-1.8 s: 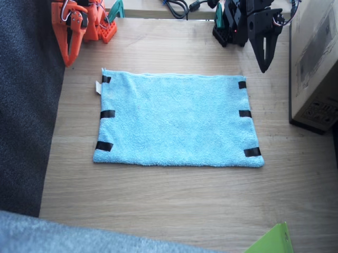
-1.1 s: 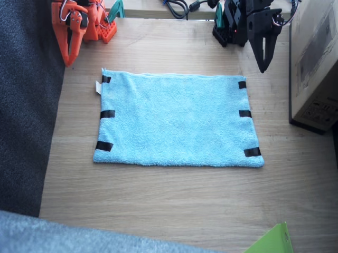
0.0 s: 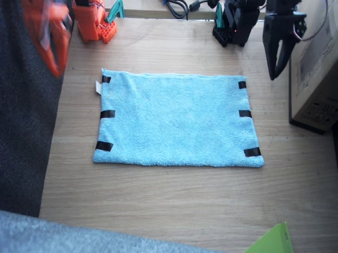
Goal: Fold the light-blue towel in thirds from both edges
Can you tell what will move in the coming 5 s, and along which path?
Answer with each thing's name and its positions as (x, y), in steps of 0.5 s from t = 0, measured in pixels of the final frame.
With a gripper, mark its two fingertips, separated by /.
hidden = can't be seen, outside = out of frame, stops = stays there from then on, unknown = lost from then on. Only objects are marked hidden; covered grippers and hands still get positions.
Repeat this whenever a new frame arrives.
left gripper: (58, 77)/(61, 75) (73, 88)/(81, 85) (88, 99)/(101, 95) (95, 105)/(110, 99) (96, 106)/(111, 101) stops
right gripper: (272, 80)/(274, 80) (267, 80)/(274, 80) (262, 81)/(274, 80) (262, 80)/(276, 80) (263, 79)/(278, 79) (259, 80)/(275, 80) (251, 85)/(268, 86) (247, 94)/(264, 96) (244, 98)/(261, 101) (242, 99)/(258, 102) (240, 101)/(255, 104)

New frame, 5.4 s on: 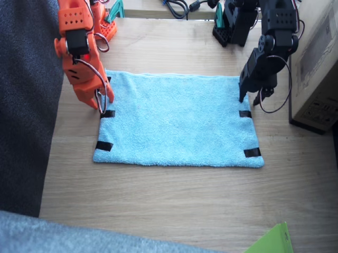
light-blue towel: (177, 120) (177, 120) (178, 120) (179, 120) (181, 120) (185, 120) (190, 120) (193, 120) (193, 120) (193, 120) (189, 120)
left gripper: (97, 109)/(111, 102) (98, 109)/(107, 105) (102, 106)/(106, 104) (108, 100)/(111, 98) (114, 94)/(116, 92) (128, 95)/(131, 92) (149, 100)/(151, 96) (160, 101)/(162, 97) (168, 99)/(172, 93) (160, 102)/(170, 90) (144, 105)/(156, 94)
right gripper: (241, 102)/(254, 105) (241, 102)/(249, 103) (241, 102)/(247, 101) (241, 102)/(247, 101) (241, 102)/(247, 101) (241, 102)/(247, 101) (241, 102)/(247, 101) (241, 102)/(247, 101) (241, 102)/(247, 101) (241, 102)/(247, 101) (229, 95)/(235, 95)

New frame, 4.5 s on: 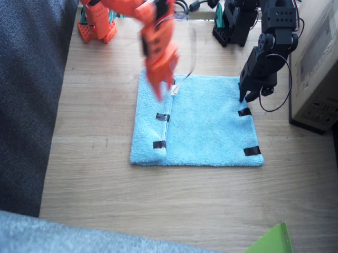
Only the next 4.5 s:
light-blue towel: (193, 120) (189, 120) (185, 120) (180, 120) (174, 119) stops
left gripper: (160, 102)/(170, 90) (144, 105)/(156, 94) (129, 109)/(142, 99) (119, 111)/(134, 101) (117, 109)/(132, 100) (102, 102)/(113, 95) (83, 93)/(90, 89) (68, 84)/(71, 83) (66, 75)/(70, 75) (63, 66)/(70, 67)
right gripper: (241, 102)/(247, 101) (229, 95)/(235, 95) (217, 88)/(223, 89) (202, 87)/(207, 89) (181, 93)/(186, 96) (207, 90)/(211, 92) (244, 85)/(247, 85) (273, 80)/(275, 79) (268, 76)/(270, 75) (264, 73)/(265, 72)

